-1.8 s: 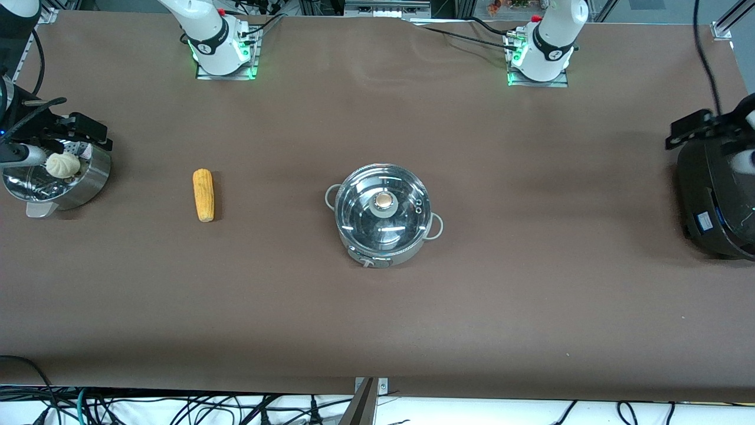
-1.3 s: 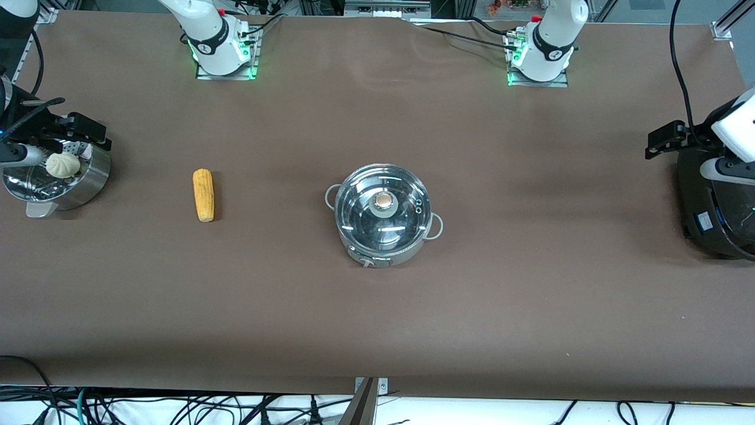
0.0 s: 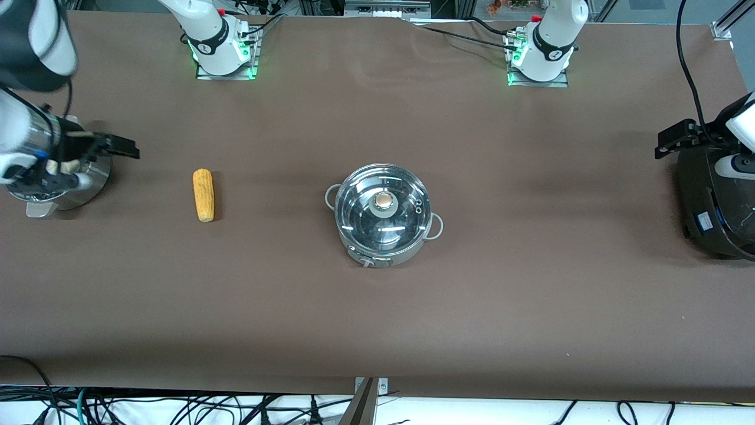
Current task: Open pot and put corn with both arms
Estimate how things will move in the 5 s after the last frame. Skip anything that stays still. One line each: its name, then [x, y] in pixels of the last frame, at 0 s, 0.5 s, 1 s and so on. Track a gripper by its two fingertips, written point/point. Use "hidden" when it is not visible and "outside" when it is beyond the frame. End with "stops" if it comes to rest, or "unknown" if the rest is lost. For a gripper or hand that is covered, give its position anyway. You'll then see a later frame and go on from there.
yellow corn cob: [204, 195] [204, 195] [204, 195] [201, 196] [196, 199] [191, 202] [177, 209] [164, 218] [162, 223] [169, 223] [187, 219]
robot's left gripper: [658, 154]/[707, 159] [648, 160]/[696, 161] [588, 171]/[631, 167] [594, 164]/[634, 168] [608, 156]/[646, 160] [570, 157]/[613, 165] [467, 178]/[507, 180] [387, 186]/[423, 183] [366, 207]/[399, 199] [361, 208]/[393, 199] [372, 206]/[390, 202]
robot's right gripper: [95, 157]/[135, 154] [148, 188]/[181, 186] [185, 196]/[215, 193] [195, 196]/[221, 194] [201, 197]/[215, 196] [188, 204]/[199, 203] [174, 209]/[186, 209] [158, 218]/[170, 217] [160, 226]/[173, 225] [166, 225]/[178, 224] [175, 225]/[188, 224]

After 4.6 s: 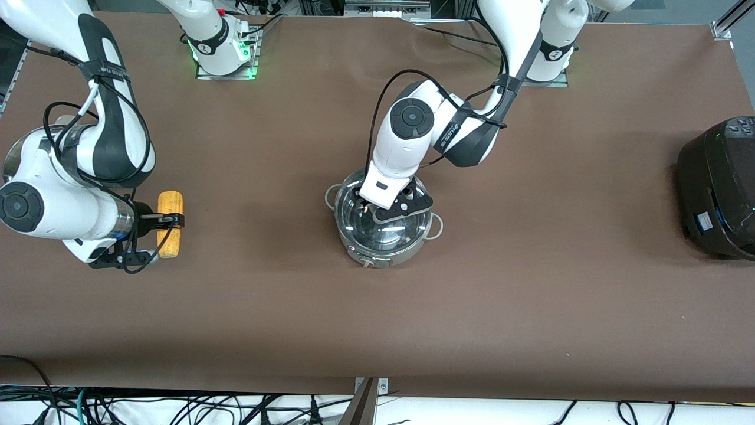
yellow corn cob: [170, 223] [192, 218] [213, 212] [244, 209] [307, 212] [370, 216] [381, 219] [383, 219] [382, 216] stops
glass pot lid with knob: [382, 207] [400, 201] [419, 195] [446, 192] [504, 201] [562, 210] [553, 206] [541, 207] stops
robot's left gripper: [363, 208]/[391, 200] [372, 206]/[390, 202] [372, 191]/[391, 187] [453, 193]/[473, 191] [529, 209]/[549, 209] [564, 208]/[582, 209] [548, 203]/[565, 205] [535, 203]/[558, 207] [538, 209]/[570, 215] [572, 186]/[608, 193] [609, 161]/[652, 165]
robot's right gripper: [167, 225]/[180, 224] [178, 224]/[190, 224] [185, 218]/[198, 218] [240, 204]/[252, 206] [324, 205]/[335, 209] [374, 216]/[384, 221] [375, 212]/[389, 218] [348, 201]/[379, 213] [227, 203]/[267, 208] [121, 189]/[164, 196] [92, 163]/[137, 170]

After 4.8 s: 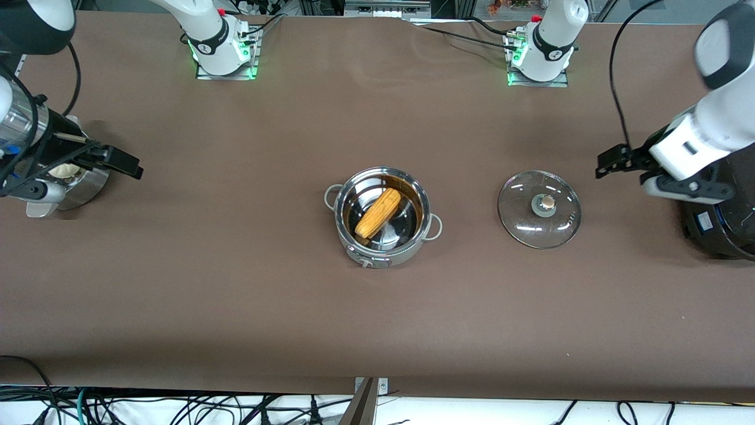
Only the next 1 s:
robot's left gripper: [599, 174]/[640, 179] [614, 159]/[659, 162] [616, 158]/[661, 160]
robot's right gripper: [94, 166]/[138, 174] [84, 160]/[128, 162] [75, 157]/[120, 157]

